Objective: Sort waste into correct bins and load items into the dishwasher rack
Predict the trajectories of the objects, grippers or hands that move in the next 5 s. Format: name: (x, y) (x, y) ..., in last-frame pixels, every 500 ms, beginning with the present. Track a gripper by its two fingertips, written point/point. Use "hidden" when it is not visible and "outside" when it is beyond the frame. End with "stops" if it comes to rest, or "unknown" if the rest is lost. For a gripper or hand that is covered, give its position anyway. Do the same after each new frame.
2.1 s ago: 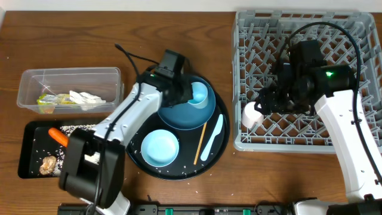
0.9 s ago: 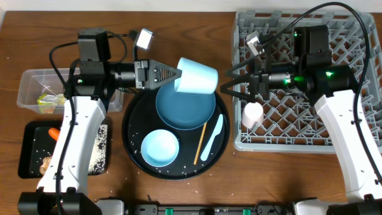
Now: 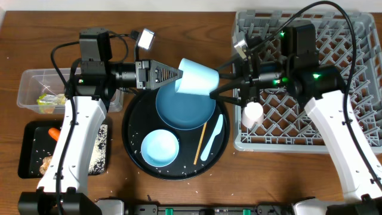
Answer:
light blue cup: (197, 78) (196, 78) (193, 75) (195, 71) (236, 59) (314, 92) (346, 115) (345, 116) (343, 118) (346, 110) (346, 107)
robot's left gripper: (182, 74)/(182, 74) (182, 74)/(182, 74) (183, 75)/(183, 75) (182, 73)/(183, 73) (171, 70)/(172, 69) (162, 78)/(164, 77) (159, 85)/(161, 84) stops
robot's right gripper: (210, 93)/(209, 75) (206, 91)/(205, 77) (204, 82)/(203, 68) (208, 75)/(208, 63) (246, 63)/(253, 62) (320, 94)/(335, 100) (347, 109)/(362, 118) (345, 109)/(359, 118) (344, 108)/(358, 117) (349, 98)/(363, 107) (349, 97)/(363, 106)

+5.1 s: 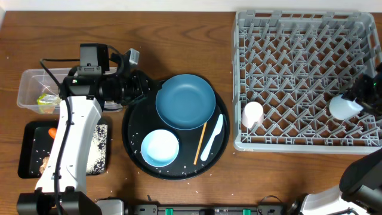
light blue cup: (346, 106) (340, 110) stops
dark blue plate: (186, 102) (186, 102) (186, 102) (186, 102) (186, 102) (186, 102) (186, 100) (186, 97) (186, 93) (184, 96) (184, 97)
robot's left gripper: (159, 87)/(161, 86) (158, 87)/(161, 86) (158, 87)/(161, 86) (153, 89)/(156, 87) (146, 94)/(153, 91) (151, 103)/(158, 101) (156, 109)/(163, 106) (161, 107)/(161, 107) (157, 98)/(157, 98) (154, 104)/(155, 103) (154, 104)/(155, 103)
robot's right gripper: (347, 99)/(361, 108) (340, 102)/(355, 112) (335, 103)/(356, 117) (300, 83)/(316, 90) (235, 90)/(252, 87) (212, 91)/(230, 85) (213, 91)/(232, 84) (213, 92)/(232, 85) (212, 89)/(230, 82) (206, 84)/(222, 78) (204, 85)/(210, 82)

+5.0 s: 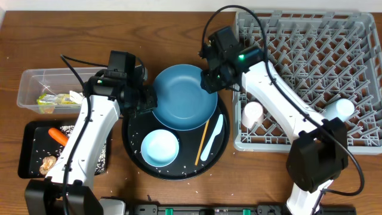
dark blue plate: (184, 97) (183, 97) (182, 97) (180, 97) (183, 91) (216, 70) (263, 51) (310, 32) (352, 19) (367, 27) (367, 32)
robot's left gripper: (154, 104)/(155, 103) (153, 103)/(153, 103) (153, 103)/(154, 103) (147, 100)/(162, 97) (146, 90)/(164, 87) (126, 76)/(146, 72) (119, 77)/(148, 71) stops
robot's right gripper: (204, 85)/(210, 82) (202, 85)/(206, 83) (203, 85)/(205, 84) (203, 84)/(203, 84) (209, 77)/(209, 77) (252, 58)/(252, 58) (355, 22)/(355, 22) outside (371, 3)/(371, 3) outside outside

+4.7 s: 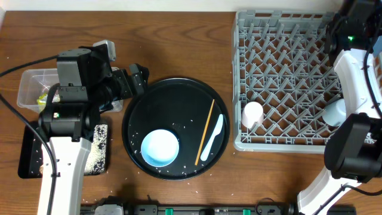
dark blue plate: (371, 30) (364, 33) (358, 32) (355, 32) (355, 38) (341, 40) (322, 34) (306, 28) (299, 23) stops
robot's right gripper: outside outside (376, 20)/(376, 20) (368, 10)/(368, 10) (367, 11)/(367, 11) (350, 15)/(350, 15) (313, 10)/outside (305, 14)/(318, 0) (285, 17)/(298, 3) (297, 6)/(305, 4) outside

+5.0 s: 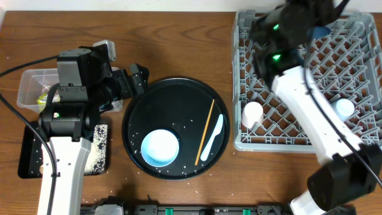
dark blue plate: (298, 25) (298, 25) (298, 25) (298, 25) (289, 44) (284, 55) stops
robot's right gripper: outside outside outside outside (307, 23)/(307, 23) (310, 29)/(310, 29) (242, 48)/(242, 47) (169, 113)/(173, 110) (166, 141)/(172, 137) (164, 144)/(172, 140) (169, 136)/(177, 131)

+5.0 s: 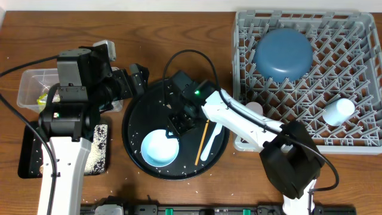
light blue bowl: (160, 148) (160, 148) (160, 148) (160, 148) (162, 143) (165, 137) (167, 131) (275, 44) hidden hidden (368, 48)
robot's right gripper: (169, 136)/(177, 131) (168, 145)/(178, 139) (166, 144)/(174, 137) (166, 138)/(173, 133) (166, 143)/(171, 139) (170, 142)/(170, 142) (178, 121)/(178, 121) (309, 35)/(309, 35) outside outside outside

